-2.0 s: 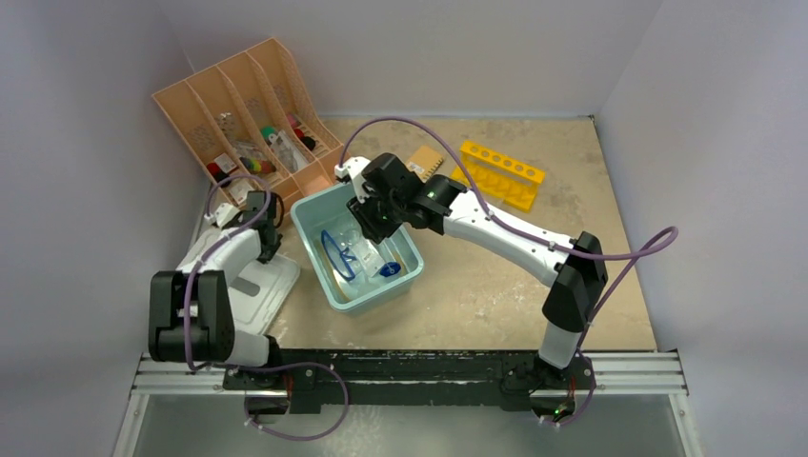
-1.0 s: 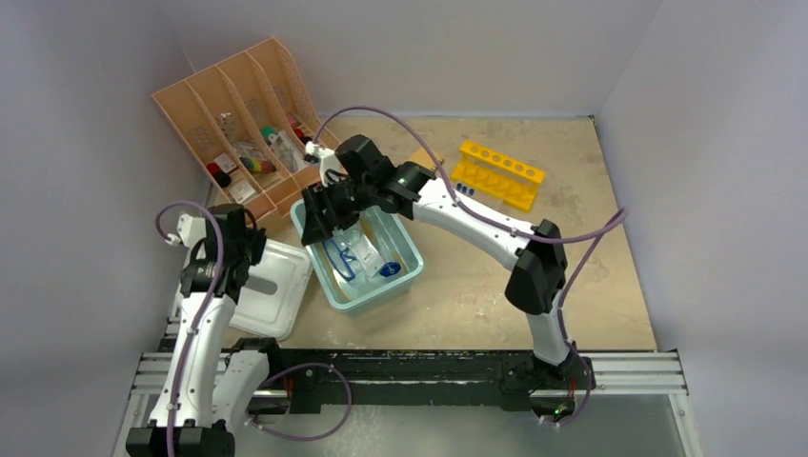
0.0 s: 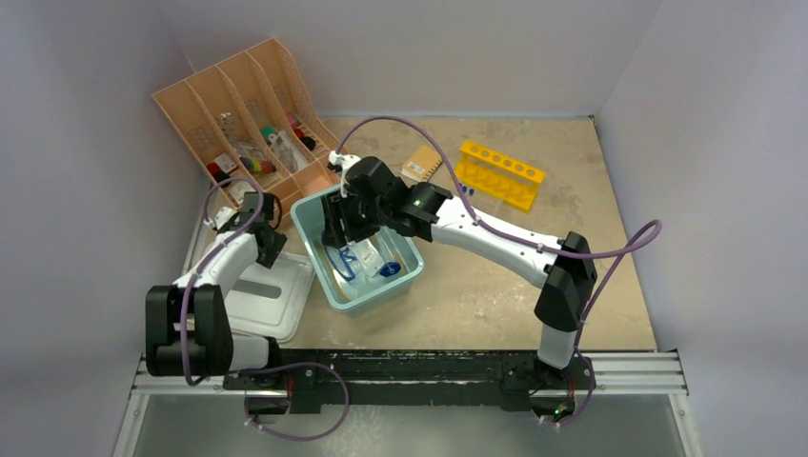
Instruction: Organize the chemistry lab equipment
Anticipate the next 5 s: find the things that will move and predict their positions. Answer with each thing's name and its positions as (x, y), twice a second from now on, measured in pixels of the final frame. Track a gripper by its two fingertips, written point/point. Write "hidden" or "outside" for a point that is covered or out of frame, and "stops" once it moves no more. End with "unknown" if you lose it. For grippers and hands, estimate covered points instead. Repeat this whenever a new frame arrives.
white plastic lid: (255, 289) (254, 285) (244, 284) (241, 286) (242, 289) (243, 288) (244, 289) (247, 283) (263, 257) (287, 224) (325, 213)
robot's left gripper: (270, 258)/(277, 248) (273, 254)/(276, 249) (268, 253)/(269, 251) (263, 250)/(264, 248) (260, 249)/(261, 247) (259, 249)/(260, 246) (260, 252)/(260, 249) (257, 253)/(258, 251) (233, 247)/(241, 218) (226, 239)/(239, 207) (240, 235)/(254, 205)
robot's right gripper: (324, 241)/(343, 233) (330, 239)/(348, 231) (332, 237)/(351, 228) (317, 251)/(337, 240) (300, 262)/(318, 249) (293, 268)/(310, 255) (289, 275)/(301, 265) (292, 272)/(293, 272) (297, 251)/(298, 251) (327, 210)/(328, 210) (380, 201)/(380, 201)

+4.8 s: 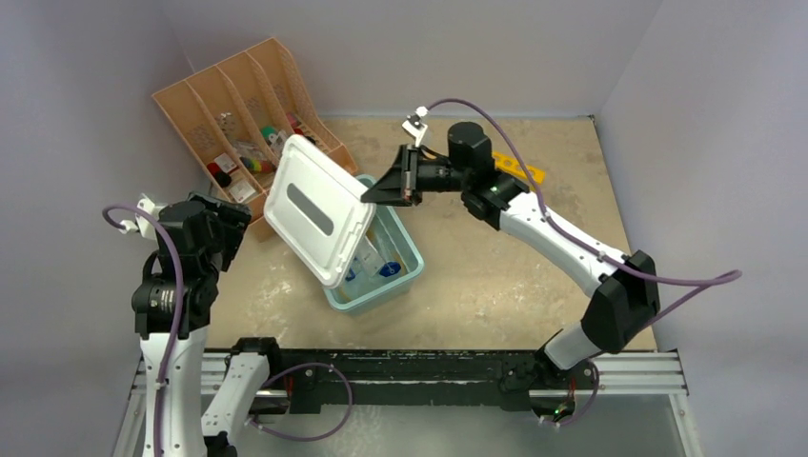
white plastic lid: (316, 210) (342, 218) (349, 227) (354, 232) (355, 234) stops
robot's left gripper: (231, 236)/(246, 206) (274, 239)/(289, 213) (290, 244)/(306, 221) (299, 245)/(314, 225) (292, 242)/(311, 220) (280, 234)/(296, 215) (292, 233)/(303, 220) (296, 234)/(309, 219) (297, 236)/(308, 224) (295, 239)/(307, 227) (301, 232)/(311, 221)
robot's right gripper: (363, 198)/(363, 199) (398, 214)/(399, 214) (411, 226)/(412, 227) (418, 241)/(425, 249) (419, 213)/(437, 217) (386, 199)/(407, 193) (391, 204)/(399, 201) (394, 213)/(401, 211) (390, 216)/(398, 214) (390, 219)/(403, 215) (396, 215)/(403, 214)

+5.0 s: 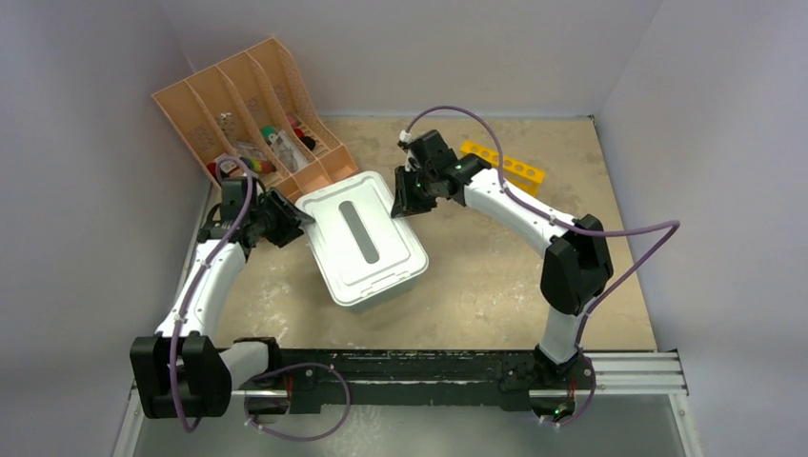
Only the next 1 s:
robot's left gripper: (302, 231)/(312, 221) (306, 234)/(318, 220) (249, 205)/(274, 187)
robot's right gripper: (397, 214)/(403, 214) (401, 208)/(414, 207) (459, 182)/(490, 180)

